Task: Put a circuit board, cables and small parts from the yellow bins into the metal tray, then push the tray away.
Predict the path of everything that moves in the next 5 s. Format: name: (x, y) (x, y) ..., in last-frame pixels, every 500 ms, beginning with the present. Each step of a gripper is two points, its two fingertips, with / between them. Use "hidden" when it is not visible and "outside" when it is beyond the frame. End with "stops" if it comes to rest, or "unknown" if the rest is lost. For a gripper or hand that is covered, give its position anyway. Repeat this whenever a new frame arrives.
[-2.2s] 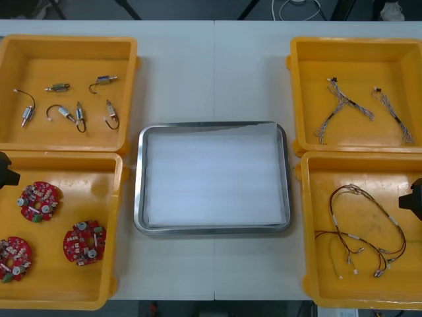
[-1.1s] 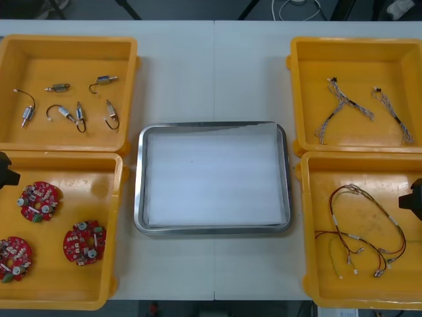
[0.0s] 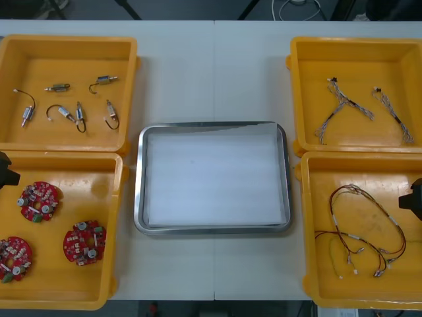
red and black cable: (382, 223) (382, 223) (382, 223) (382, 223) (382, 223) (382, 223) (382, 223) (382, 223) (382, 223) (388, 219) (397, 214)
left gripper: (19, 180)/(11, 162) (19, 180)/(11, 162) (19, 181)/(11, 163) (20, 181)/(11, 164) (13, 188)/(2, 170) (7, 207)/(0, 189) (12, 228)/(2, 210) (19, 249)/(5, 231) (27, 269)/(7, 253) (30, 272)/(8, 257) (33, 271)/(8, 256)
right gripper: (400, 202)/(411, 186) (400, 202)/(411, 186) (402, 201)/(414, 186) (404, 201)/(416, 186) (407, 205)/(418, 190) (414, 214)/(421, 199) (409, 220)/(416, 207) (402, 225)/(408, 214) (394, 230)/(400, 221) (401, 225)/(406, 218) (411, 219)/(414, 213)

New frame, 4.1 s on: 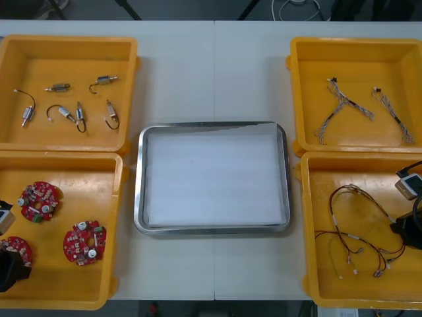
round red circuit board: (11, 259) (11, 259) (11, 259) (12, 259) (14, 257) (8, 246) hidden (44, 164) (96, 162) hidden hidden
red and black cable: (382, 223) (390, 218) (398, 213) (404, 205) (403, 187) (398, 177) (389, 181) (385, 183) stops
left gripper: (28, 273)/(8, 257) (31, 272)/(8, 257) (33, 271)/(8, 256) (35, 269)/(9, 256) (33, 265)/(14, 255) (24, 253)/(8, 245) outside (61, 174)/(45, 164) (112, 172)/(96, 163) (181, 186)/(166, 176) (188, 197)/(172, 188)
right gripper: (392, 230)/(399, 223) (403, 224)/(407, 217) (414, 217)/(415, 212) (421, 209)/(421, 204) (421, 191)/(421, 187) (418, 180)/(419, 175) (408, 181)/(411, 176) (403, 183)/(406, 179) stops

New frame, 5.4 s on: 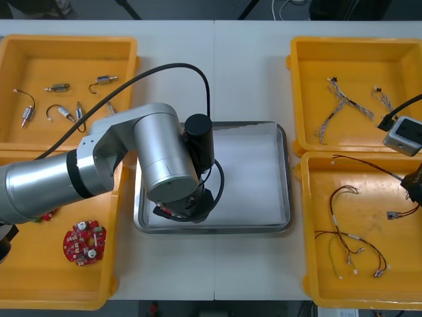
red and black cable: (383, 184) (378, 184) (365, 182) (318, 178) (267, 182) (238, 191) (238, 199) stops
left gripper: (193, 206)/(177, 198) (197, 196)/(175, 185) (188, 177)/(162, 162) (126, 129)/(100, 113) (73, 101)/(46, 87) (50, 96)/(24, 83) (40, 99)/(15, 87) (37, 105)/(15, 95) (37, 113)/(17, 104) (38, 115)/(18, 106) (41, 118)/(23, 111)
right gripper: (402, 184)/(404, 180) (396, 184)/(399, 179) (383, 180)/(386, 176) (336, 172)/(338, 167) (285, 174)/(285, 170) (252, 183)/(253, 179) (252, 193)/(253, 186) (252, 195)/(253, 182) (252, 188)/(253, 170) (260, 169)/(263, 148) (302, 138)/(313, 119)

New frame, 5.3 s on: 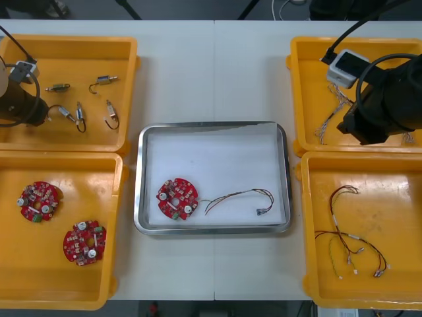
small silver solenoid with black lead: (29, 111) (32, 112) (26, 106) (51, 100) (97, 106) (145, 133) (169, 148) (175, 154) stops
grey twisted cable: (394, 115) (394, 115) (394, 115) (394, 115) (394, 115) (394, 115) (394, 115) (394, 115) (392, 116) (390, 114) (391, 104)
left gripper: (36, 117)/(26, 112) (37, 117)/(28, 113) (31, 112)/(22, 108) (56, 105)/(47, 101) (102, 112)/(93, 107) (150, 139)/(141, 134) (172, 154)/(164, 148) (178, 160)/(170, 155) (180, 163)/(171, 156) (182, 162)/(167, 152) (162, 136)/(142, 125)
right gripper: (339, 129)/(350, 111) (375, 120)/(386, 101) (392, 122)/(400, 101) (393, 113)/(402, 95) (392, 115)/(401, 98) (391, 122)/(398, 106) (390, 127)/(398, 112) (390, 132)/(399, 117) (391, 125)/(396, 119) (389, 117)/(393, 113) (396, 104)/(399, 99)

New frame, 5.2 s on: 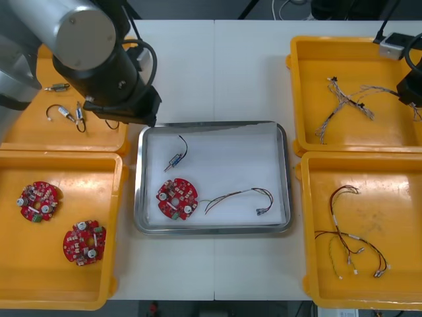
grey twisted cable: (392, 99) (337, 108) (283, 117) (247, 131) (240, 151) (237, 160) stops
small silver solenoid with black lead: (58, 88) (58, 88) (58, 88) (58, 88) (58, 88) (58, 88) (58, 88) (57, 88) (56, 89) (58, 85) (69, 79)
left gripper: (152, 124)/(131, 112) (125, 103)/(103, 100) (98, 81)/(76, 89) (78, 70)/(57, 83) (70, 72)/(51, 86) (70, 75)/(52, 90) (69, 79)/(54, 93) (65, 82)/(53, 92) (61, 86)/(53, 92) (64, 83)/(56, 88) (75, 78)/(67, 82)
right gripper: (399, 98)/(402, 94) (348, 107)/(350, 102) (297, 115)/(299, 111) (262, 129)/(263, 124) (251, 151)/(251, 146) (246, 163)/(247, 151) (262, 151)/(264, 133) (289, 129)/(293, 111) (317, 110)/(323, 90) (352, 126)/(359, 108) (375, 156)/(384, 139)

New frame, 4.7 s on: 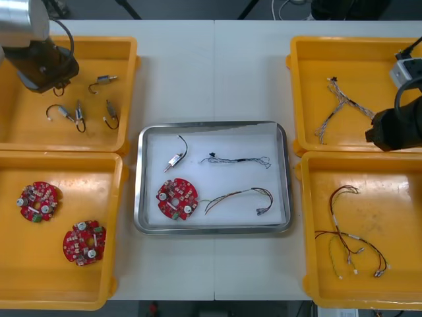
small silver solenoid with black lead: (60, 83) (75, 76) (112, 94) (154, 119) (180, 138) (183, 148) (186, 157) stops
left gripper: (65, 81)/(57, 86) (82, 75)/(73, 79) (119, 94)/(110, 96) (162, 119)/(153, 120) (189, 137)/(179, 138) (192, 147)/(181, 148) (194, 157)/(183, 157) (189, 143)/(168, 143) (145, 123)/(120, 120) (85, 129)/(71, 115) (39, 147)/(28, 125)
right gripper: (367, 137)/(374, 120) (381, 168)/(391, 151) (386, 178)/(396, 161) (388, 182)/(398, 166) (388, 185)/(399, 168) (387, 184)/(398, 168) (385, 184)/(396, 168) (375, 188)/(386, 172) (342, 201)/(353, 182) (293, 211)/(304, 192) (248, 216)/(256, 197)

